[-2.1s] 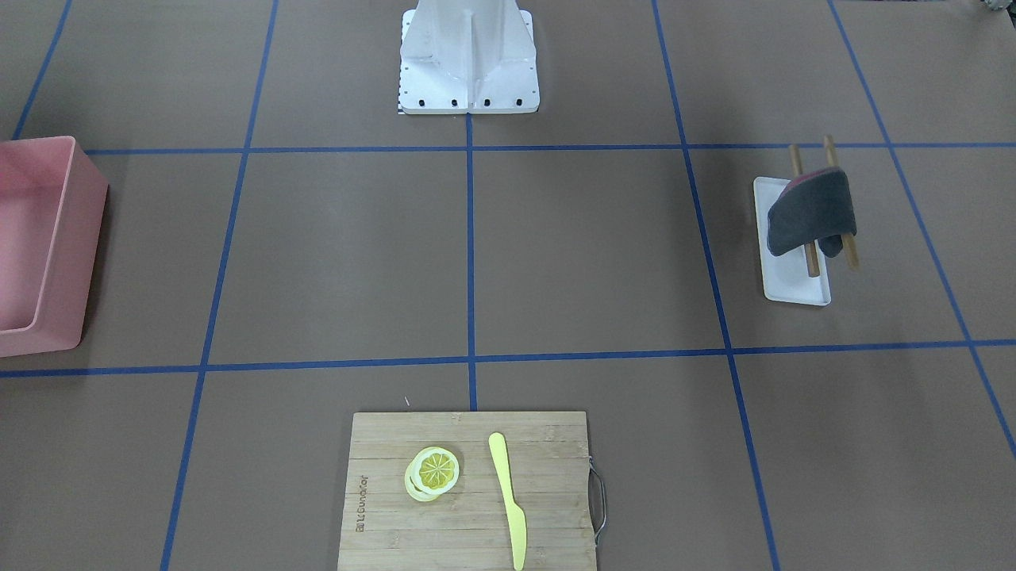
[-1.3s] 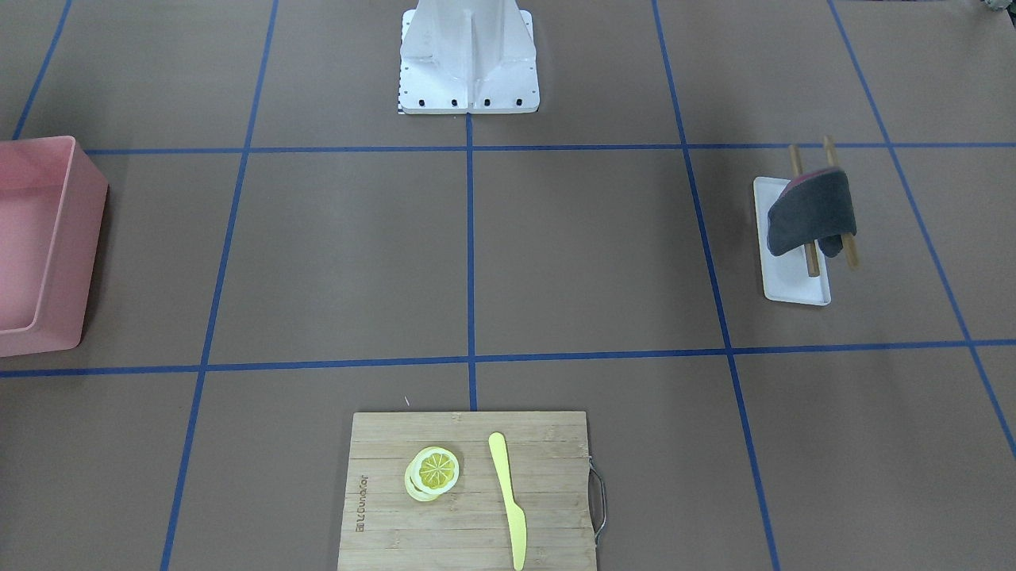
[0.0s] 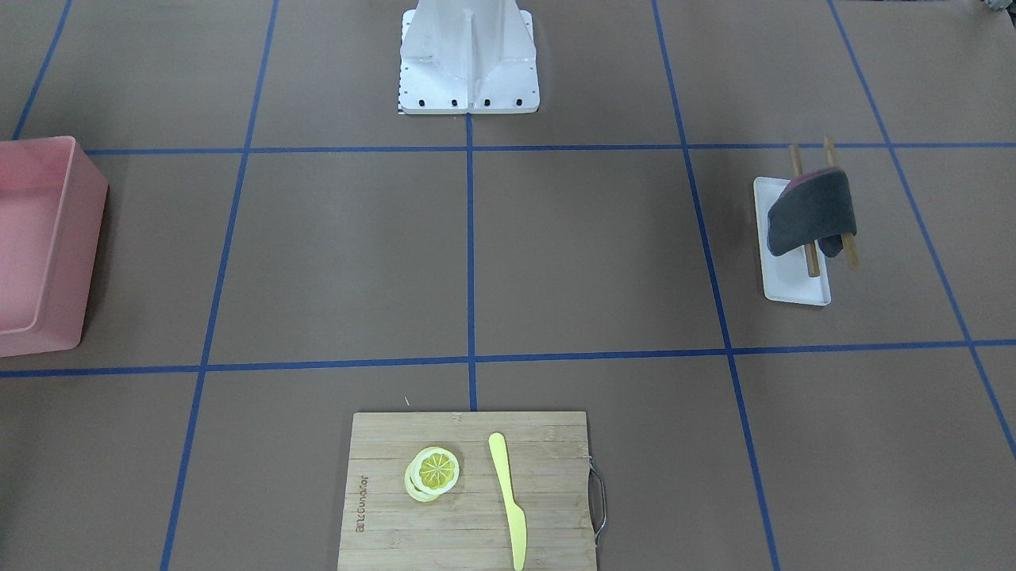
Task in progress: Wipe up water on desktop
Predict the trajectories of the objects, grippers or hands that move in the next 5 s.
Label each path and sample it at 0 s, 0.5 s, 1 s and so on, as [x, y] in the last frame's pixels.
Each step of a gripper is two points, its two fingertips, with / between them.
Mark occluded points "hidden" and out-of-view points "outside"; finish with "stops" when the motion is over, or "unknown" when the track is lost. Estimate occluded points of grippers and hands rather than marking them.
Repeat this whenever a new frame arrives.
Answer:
dark grey cloth: [811, 213] [811, 213] [811, 213] [811, 213] [811, 213] [809, 212] [808, 210] [812, 216] [826, 238] [840, 259] [787, 279]
robot's left gripper: outside outside outside [987, 229]/[928, 211] [897, 224]/[848, 204] [864, 224]/[826, 205] [845, 220]/[835, 215] [843, 216]/[841, 215] [877, 221]/[876, 220] [889, 243]/[887, 243] [835, 270]/[833, 270]
robot's right gripper: outside outside outside outside outside outside outside outside outside outside [63, 248]/outside

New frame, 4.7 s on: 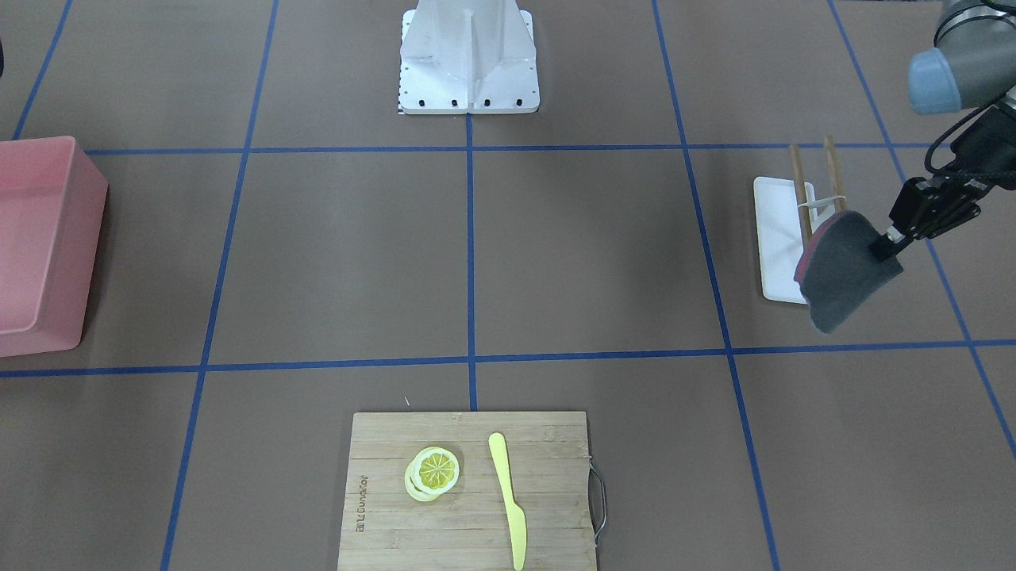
dark grey cloth: [846, 270] [734, 287] [592, 268] [507, 247] [445, 226] [423, 200] [425, 196] [429, 192] [430, 191] [432, 196] [402, 216]
robot's left gripper: [877, 256]/[876, 256] [763, 279]/[762, 279] [616, 263]/[614, 264] [512, 233]/[511, 233] [466, 217]/[464, 217] [443, 187]/[442, 187] [447, 179]/[445, 179] [455, 169]/[453, 169] [458, 169]/[456, 169] [499, 188]/[480, 185] [592, 223]/[548, 214]
robot's right gripper: outside [144, 240]/[61, 280] [304, 238]/[235, 277] [385, 216]/[327, 250] [420, 197]/[369, 227] [429, 194]/[383, 220] [425, 199]/[389, 220] [419, 206]/[396, 219] [408, 214]/[406, 215] [398, 220]/[395, 221] [378, 232]/[375, 234]

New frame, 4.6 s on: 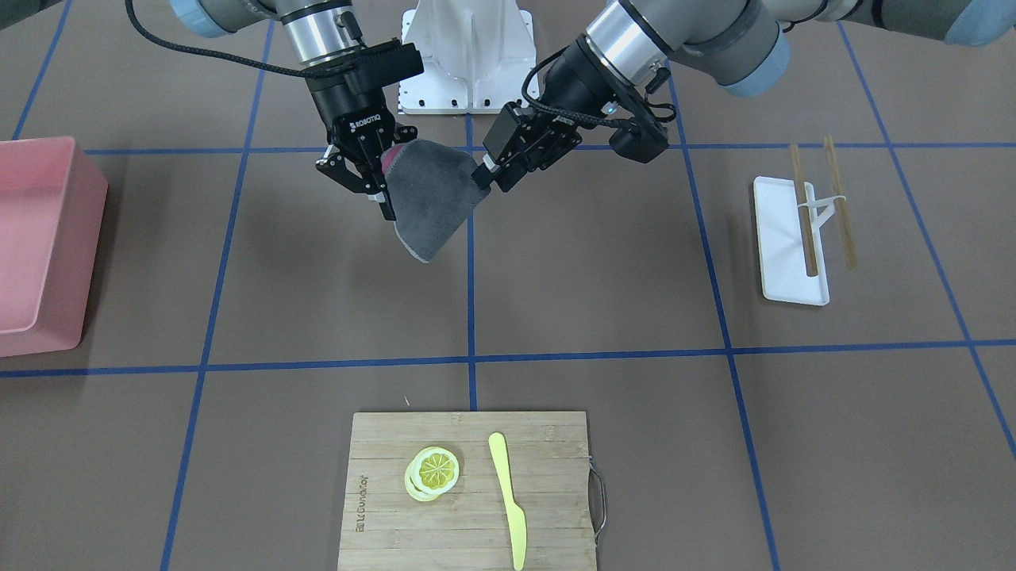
dark grey cloth: [432, 197] [395, 220] [358, 243] [315, 257] [266, 260] [217, 263] [252, 244] [242, 244] [283, 250] [342, 257] [401, 264]
robot's left gripper: [515, 194]/[489, 190] [618, 233]/[572, 224] [768, 269]/[712, 254] [957, 267]/[888, 251] outside outside outside stops
robot's right gripper: [394, 222]/[391, 223] [374, 235]/[371, 236] [336, 255]/[333, 256] [280, 273]/[277, 274] [219, 268]/[216, 268] [196, 251]/[192, 251] [226, 226]/[223, 226] [215, 216]/[212, 216] [219, 233]/[216, 233] [279, 245]/[276, 245] [373, 245]/[371, 245]

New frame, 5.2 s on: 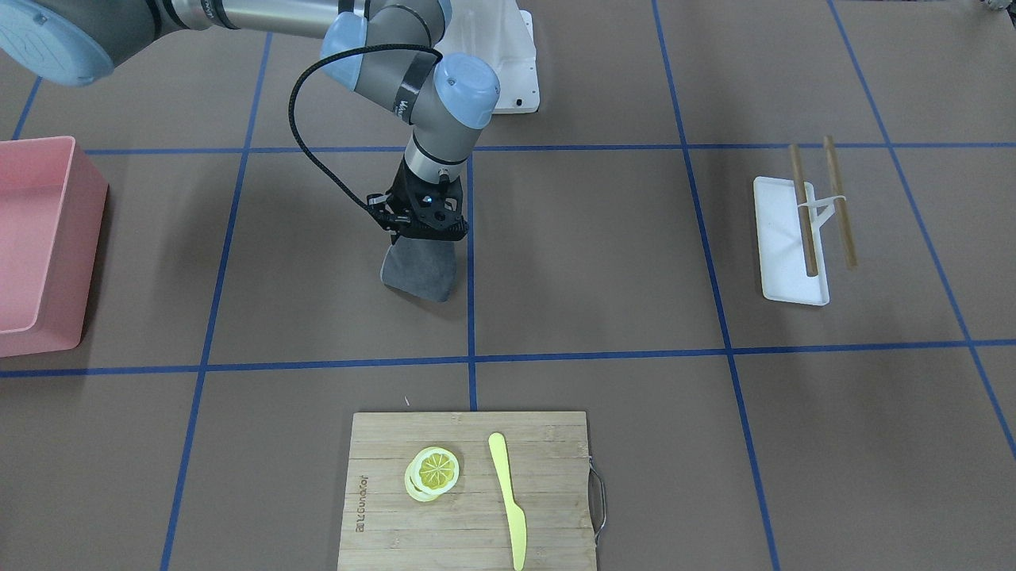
dark grey cloth: [419, 266] [358, 258] [298, 249] [237, 240] [322, 249] [373, 254] [301, 241] [234, 229] [292, 232] [328, 226] [353, 215]
robot's right gripper: [393, 243]/[390, 243] [357, 232]/[354, 232] [239, 223]/[236, 223] [200, 216]/[197, 216] [288, 230]/[285, 231] [388, 234]/[385, 234] [330, 225]/[328, 225] [205, 203]/[203, 203] [261, 206]/[259, 206] [366, 221]/[363, 221] [465, 208]/[462, 207]

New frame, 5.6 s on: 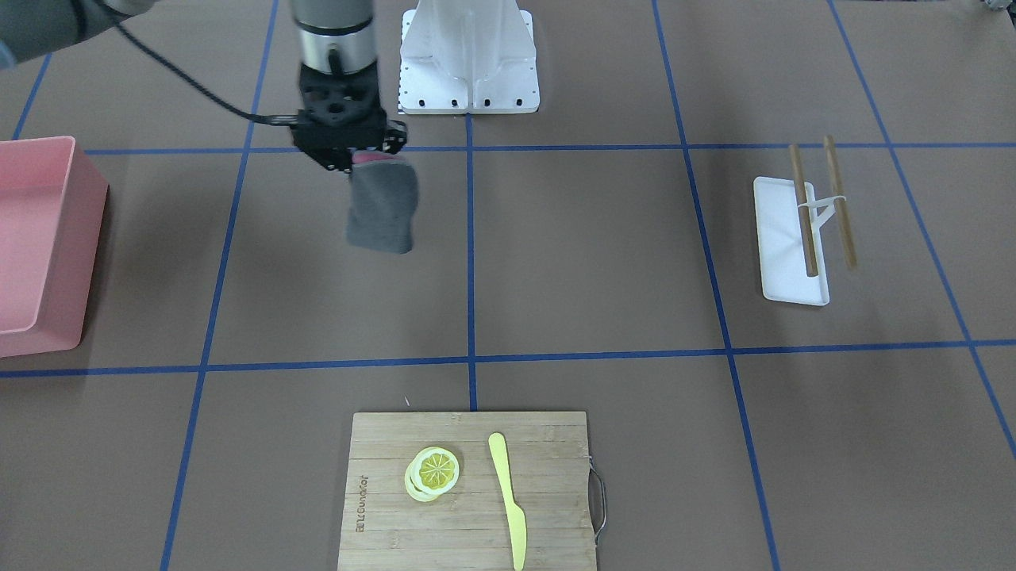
dark grey cloth: [381, 203] [259, 225] hidden hidden [24, 220] stops
robot's right gripper: [364, 191]/[360, 191] [135, 222]/[131, 222] outside outside outside outside outside outside outside stops

